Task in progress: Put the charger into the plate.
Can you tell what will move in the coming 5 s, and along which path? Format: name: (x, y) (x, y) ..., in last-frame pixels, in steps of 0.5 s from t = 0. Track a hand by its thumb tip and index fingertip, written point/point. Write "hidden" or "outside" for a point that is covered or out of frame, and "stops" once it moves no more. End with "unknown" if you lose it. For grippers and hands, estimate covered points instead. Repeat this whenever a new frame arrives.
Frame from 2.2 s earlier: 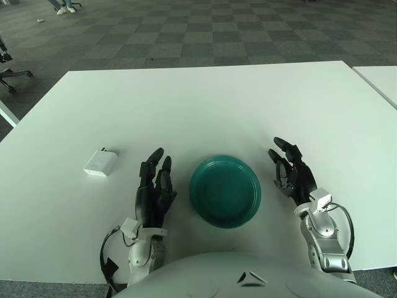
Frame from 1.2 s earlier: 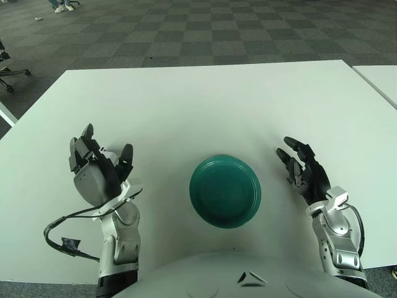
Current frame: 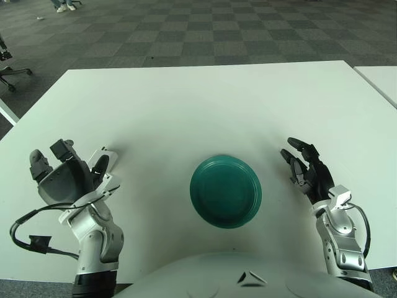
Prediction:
left robot hand: (105, 155)/(72, 142) (106, 157)/(79, 142) (111, 158)/(87, 140) (116, 157)/(96, 138) (118, 156)/(98, 139) (116, 154)/(95, 139) (116, 158)/(95, 145) (118, 160)/(98, 147) (119, 160)/(99, 147) stops
right robot hand: (294, 158)/(288, 138) (295, 158)/(289, 139) (295, 156)/(290, 140) (293, 156)/(289, 140) (293, 156)/(289, 140) (294, 155)/(289, 139) (298, 155)/(291, 139) (300, 154)/(294, 137) (302, 154)/(296, 137) stops

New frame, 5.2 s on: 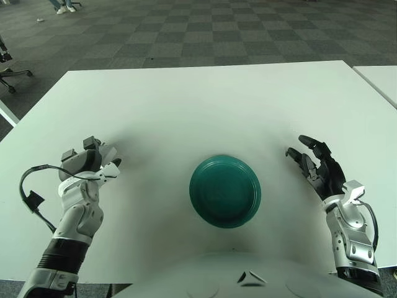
white charger: (102, 159) (104, 159) (105, 158) (111, 160) (115, 161) hidden (131, 158) (131, 158) (131, 158) (131, 158) hidden
left robot hand: (120, 159)/(100, 143) (120, 158)/(101, 143) (118, 161)/(102, 144) (121, 168)/(108, 146) (123, 173)/(113, 147) (132, 150)/(132, 129) (170, 138)/(180, 125) (191, 141)/(203, 130) (189, 139)/(202, 130) (188, 138)/(200, 129) (164, 133)/(172, 121)
right robot hand: (304, 154)/(299, 137) (305, 153)/(300, 136) (309, 151)/(303, 135) (310, 150)/(305, 134) (311, 149)/(306, 133) (310, 149)/(305, 133) (308, 150)/(304, 133) (307, 151)/(303, 134) stops

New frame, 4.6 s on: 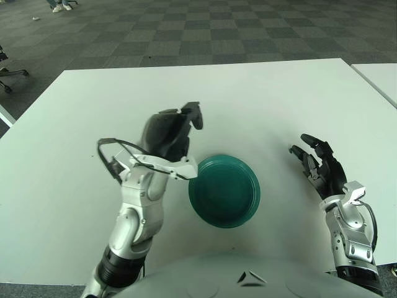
left robot hand: (187, 137)/(200, 129) (160, 134)/(164, 122) (137, 142)/(124, 123) (132, 156)/(107, 127) (128, 156)/(98, 123) (130, 154)/(100, 121) (134, 151)/(105, 123) (139, 148)/(115, 125) (146, 148)/(124, 128) (149, 152)/(128, 134) (151, 156)/(131, 140)

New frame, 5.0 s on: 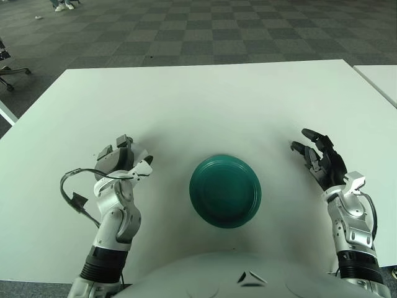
white charger: (131, 158) (128, 158) (125, 159) (125, 158) (124, 158) (122, 158) (120, 158) (119, 158) (120, 156) (129, 155) (138, 137)
left robot hand: (151, 156)/(131, 140) (149, 159)/(127, 143) (146, 162)/(122, 145) (145, 163)/(121, 147) (143, 163)/(120, 147) (138, 161)/(119, 148) (132, 160)/(118, 149) (129, 158)/(118, 149) (130, 157)/(120, 147) (140, 156)/(130, 144) (148, 140)/(141, 123)
right robot hand: (306, 147)/(302, 130) (308, 146)/(304, 130) (310, 146)/(305, 130) (312, 144)/(307, 129) (313, 143)/(308, 129) (314, 143)/(308, 128) (315, 142)/(309, 128) (316, 142)/(310, 128) (318, 140)/(312, 127) (313, 137)/(301, 129) (313, 133)/(303, 125)

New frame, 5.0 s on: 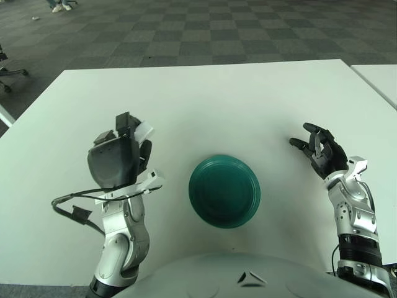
white charger: (138, 137) (167, 143) (195, 158) (211, 168) (217, 175) (217, 180) (217, 183) (218, 181) (220, 179) stops
left robot hand: (148, 140)/(141, 123) (175, 150)/(171, 129) (200, 166)/(201, 145) (214, 177)/(218, 155) (219, 185)/(225, 162) (221, 190)/(225, 166) (224, 195)/(224, 167) (222, 184)/(217, 148) (220, 172)/(210, 129) (185, 158)/(175, 123) (156, 168)/(148, 142)
right robot hand: (313, 133)/(303, 125) (313, 136)/(302, 126) (315, 142)/(302, 131) (312, 147)/(299, 136) (307, 150)/(295, 138) (305, 152)/(294, 139) stops

